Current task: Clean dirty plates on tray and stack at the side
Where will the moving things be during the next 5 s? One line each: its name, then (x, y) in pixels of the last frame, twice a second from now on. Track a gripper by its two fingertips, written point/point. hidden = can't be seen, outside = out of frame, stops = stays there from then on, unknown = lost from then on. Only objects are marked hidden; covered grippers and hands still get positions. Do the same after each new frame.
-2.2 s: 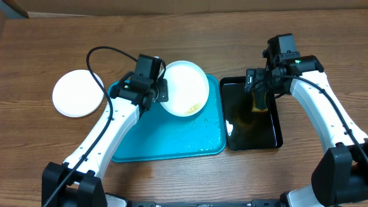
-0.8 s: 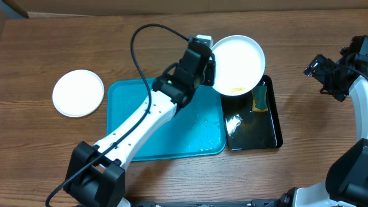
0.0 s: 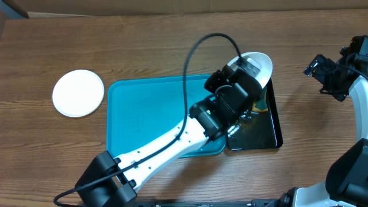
white plate with yellow stain: (248, 75) (255, 81) (253, 73) (209, 67) (154, 63) (100, 58) (82, 70) (74, 86) (71, 87) (74, 90) (77, 93)
robot's left gripper: (228, 67)/(228, 67) (241, 71)/(241, 71) (240, 64)/(240, 64) (226, 68)/(226, 68) (168, 47)/(168, 48) (74, 69)/(74, 69) (51, 98)/(51, 98) (53, 102)/(54, 102) (51, 103)/(52, 103) (47, 110)/(59, 93) (64, 98)/(80, 77)

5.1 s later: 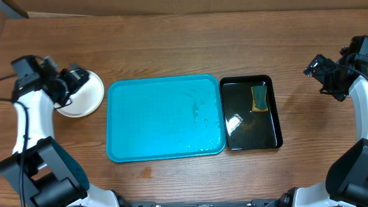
robot's left gripper: (73, 90)/(90, 73) (105, 77)/(127, 69) stops
robot's right gripper: (307, 70)/(329, 87) (307, 70)/(329, 87) (307, 70)/(329, 87) (307, 70)/(330, 87) (327, 53)/(355, 71) (290, 76)/(325, 79) (291, 102)/(323, 98) (285, 113)/(317, 107) (270, 117)/(301, 115) stops

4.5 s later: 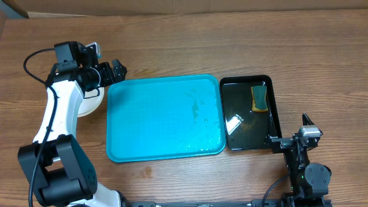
robot's left gripper: (103, 78)/(126, 70) (103, 78)/(126, 70) (103, 78)/(126, 70) (103, 77)/(126, 70) (104, 54)/(139, 59) (109, 113)/(141, 119) (93, 111)/(132, 119) (100, 110)/(136, 118) (108, 119)/(138, 121) (104, 122)/(134, 121) (104, 122)/(134, 121)

